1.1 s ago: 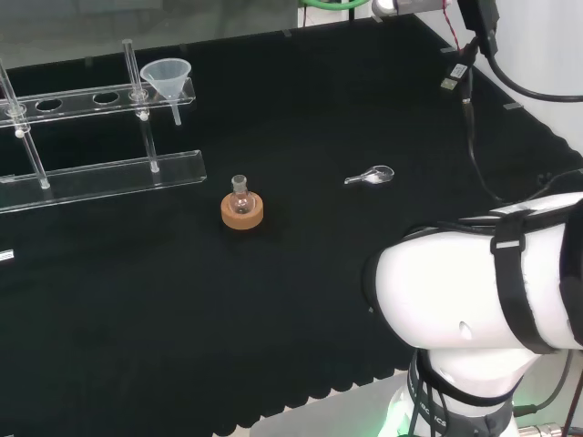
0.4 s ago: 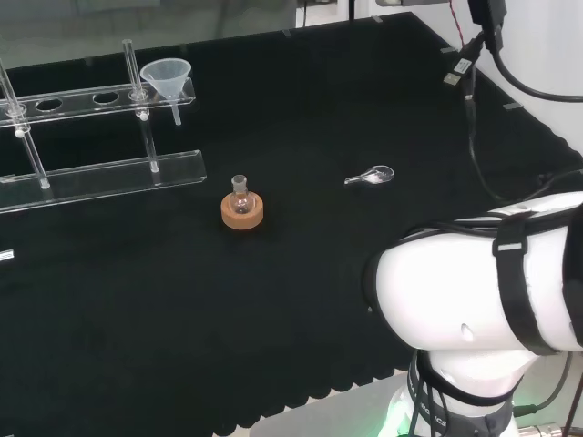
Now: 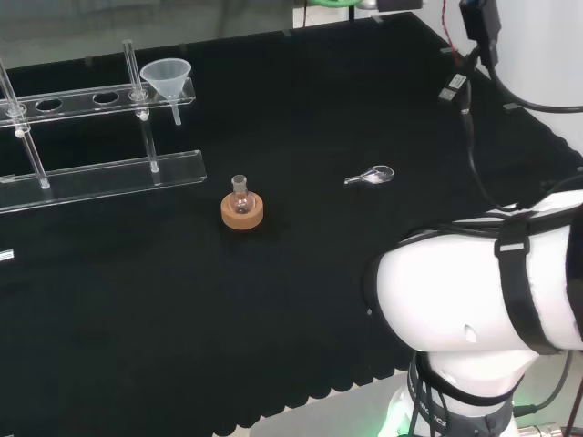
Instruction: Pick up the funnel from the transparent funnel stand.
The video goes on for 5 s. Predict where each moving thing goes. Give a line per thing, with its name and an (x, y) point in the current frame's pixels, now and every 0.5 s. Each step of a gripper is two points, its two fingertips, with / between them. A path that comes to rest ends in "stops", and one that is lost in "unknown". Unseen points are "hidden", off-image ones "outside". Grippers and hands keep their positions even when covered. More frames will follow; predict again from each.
robot gripper: outside outside outside outside (103, 13)/(137, 0) (118, 29)/(151, 6) (125, 46)/(157, 20) (130, 60)/(162, 35) (133, 71)/(165, 47) (130, 79)/(164, 50) (124, 86)/(157, 61)

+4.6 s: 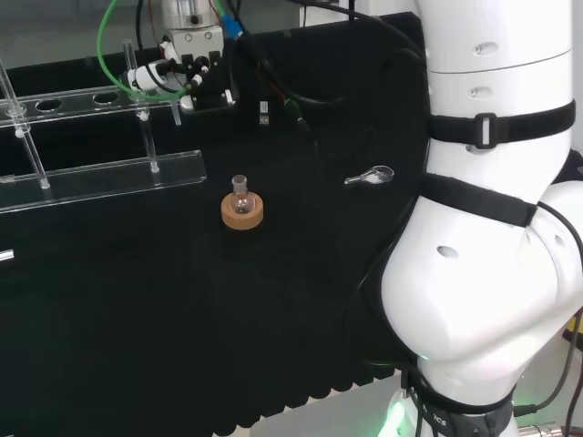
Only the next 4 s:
translucent plastic funnel: (167, 82) (162, 86) (161, 89) (166, 87) (173, 80) (188, 50) (203, 20) (211, 2) hidden
transparent funnel stand: (94, 137) (93, 140) (94, 141) (98, 142) (103, 142) (109, 140) (114, 138) stops
robot gripper: (129, 81)/(164, 50) (123, 87)/(155, 64) (122, 90)/(151, 73) (127, 90)/(155, 73) (132, 89)/(159, 74) outside outside outside outside

